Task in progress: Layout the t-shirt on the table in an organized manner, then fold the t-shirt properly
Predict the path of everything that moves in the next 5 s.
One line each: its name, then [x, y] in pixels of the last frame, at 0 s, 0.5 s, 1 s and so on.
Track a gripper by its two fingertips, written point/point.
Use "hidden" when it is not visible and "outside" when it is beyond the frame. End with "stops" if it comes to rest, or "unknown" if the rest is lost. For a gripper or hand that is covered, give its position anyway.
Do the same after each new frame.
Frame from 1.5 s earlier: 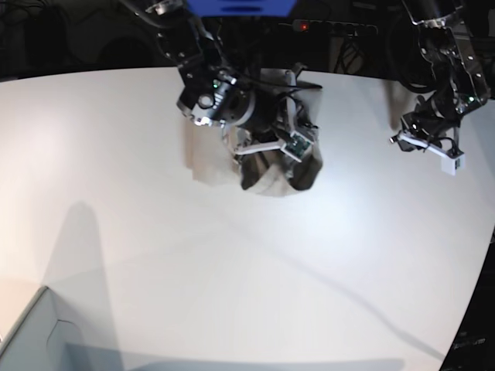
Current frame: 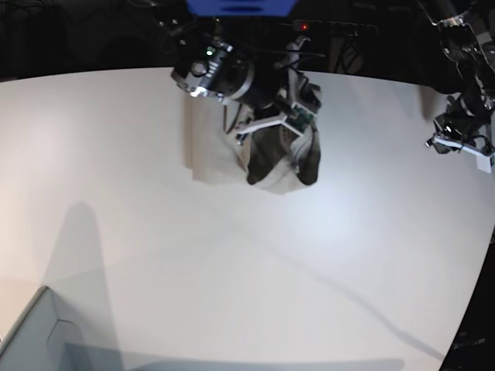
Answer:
robot's left gripper: [440, 148]/[440, 148] [439, 148]/[439, 148] [438, 148]/[438, 148] [439, 152]/[439, 152] [441, 155]/[441, 155] [444, 155]/[444, 155] [441, 155]/[441, 155] [428, 156]/[427, 156] [380, 159]/[374, 163] [295, 151]/[282, 155] [338, 194]/[326, 199]
robot's right gripper: [313, 106]/[307, 115] [264, 164]/[257, 171] [318, 163]/[312, 172] [236, 139]/[229, 145] [327, 75]/[322, 84] [227, 139]/[220, 145] [180, 143]/[173, 147] [188, 158]/[179, 162] [192, 143]/[185, 147] stops

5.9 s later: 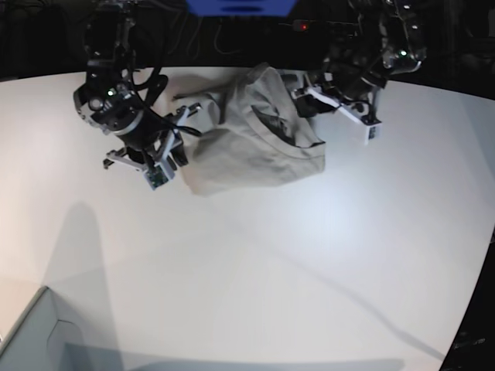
grey t-shirt: [251, 133] [251, 133] [251, 134] [262, 131] [277, 129] [280, 129] [275, 131] [267, 138] [247, 148] [204, 148] [195, 151]
robot's left gripper: [313, 108]/[297, 111] [273, 97]/[258, 97] [291, 116]/[289, 116] [322, 113]/[320, 113] [339, 113]/[337, 113] [375, 131]/[344, 128] [350, 144]/[321, 147] [321, 157]/[318, 158] [289, 192]/[286, 191] [209, 208]/[206, 206] [208, 223]/[194, 208]
robot's right gripper: [184, 161]/[176, 166] [184, 160]/[177, 165] [188, 155]/[180, 159] [192, 149]/[184, 153] [192, 146]/[184, 150] [192, 146]/[184, 151] [190, 149]/[183, 153] [187, 148]/[180, 153] [151, 156]/[143, 159] [111, 152]/[103, 154] [104, 144]/[96, 146]

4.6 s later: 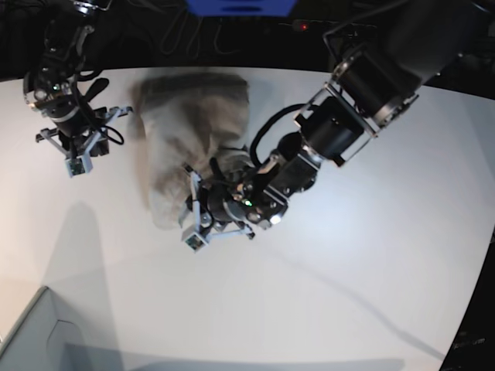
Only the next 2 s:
robot's left gripper: [201, 208]/[199, 206] [207, 229]/[193, 214] [307, 275]/[287, 267] [419, 82]/[419, 82] [347, 8]/[347, 8]
robot's right gripper: [106, 151]/[99, 153] [104, 143]/[96, 145] [91, 122]/[83, 124] [74, 47]/[73, 47] [143, 15]/[143, 14]

